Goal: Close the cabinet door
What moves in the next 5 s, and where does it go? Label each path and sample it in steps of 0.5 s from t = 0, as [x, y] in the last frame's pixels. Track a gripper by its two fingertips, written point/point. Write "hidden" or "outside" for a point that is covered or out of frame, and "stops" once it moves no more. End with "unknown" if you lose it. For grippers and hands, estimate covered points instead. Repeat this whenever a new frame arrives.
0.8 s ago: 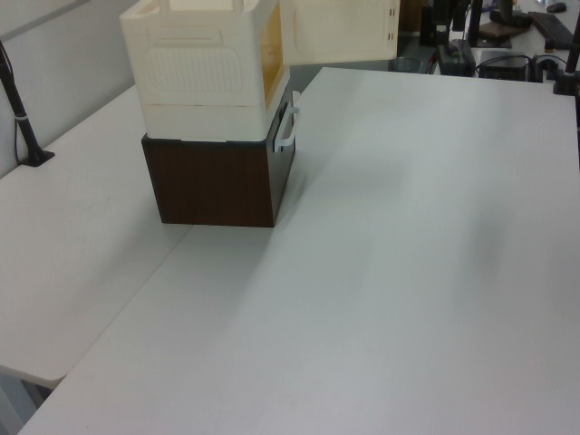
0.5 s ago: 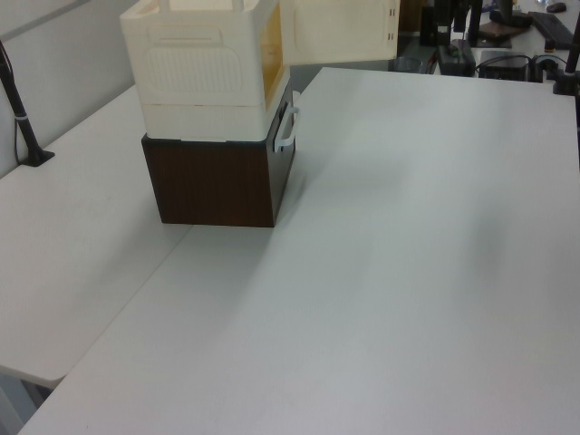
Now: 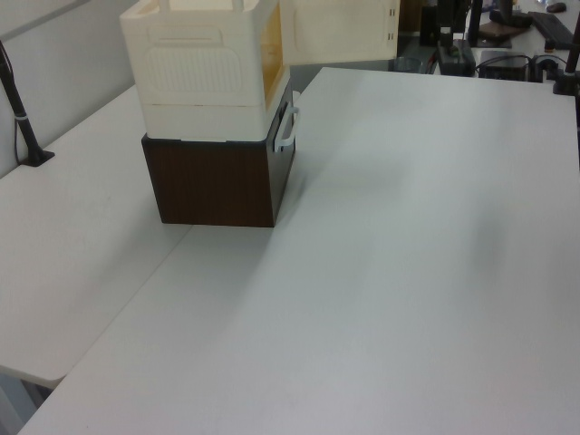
cream cabinet door with orange handle: [340, 25] [340, 25] [340, 25] [340, 25] [340, 25] [340, 25] [338, 31] [321, 44] [283, 50] [276, 51] [275, 50]
gripper: [460, 31]/[448, 44] [455, 37]/[451, 45] [412, 19]/[410, 20] outside outside outside [379, 13]/[376, 13] [347, 37]/[345, 37] [319, 62]/[318, 61] [279, 70]/[278, 70] [266, 65]/[265, 65]

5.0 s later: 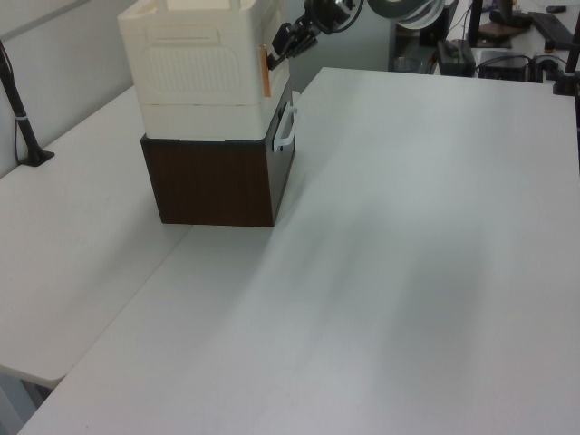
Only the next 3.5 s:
cream cabinet door with orange handle: [275, 50] [274, 49] [266, 52] [261, 54] stops
cream plastic cabinet: [206, 63] [204, 63] [198, 64] [194, 66] stops
dark brown drawer box: [223, 166] [221, 166] [215, 167] stops
gripper: [266, 65]/[265, 65] [263, 60]/[262, 60] [248, 66]/[247, 66] [244, 67]/[243, 67] [268, 65]/[267, 65] [370, 72]/[369, 73] [417, 58]/[407, 66] [436, 40]/[421, 51]

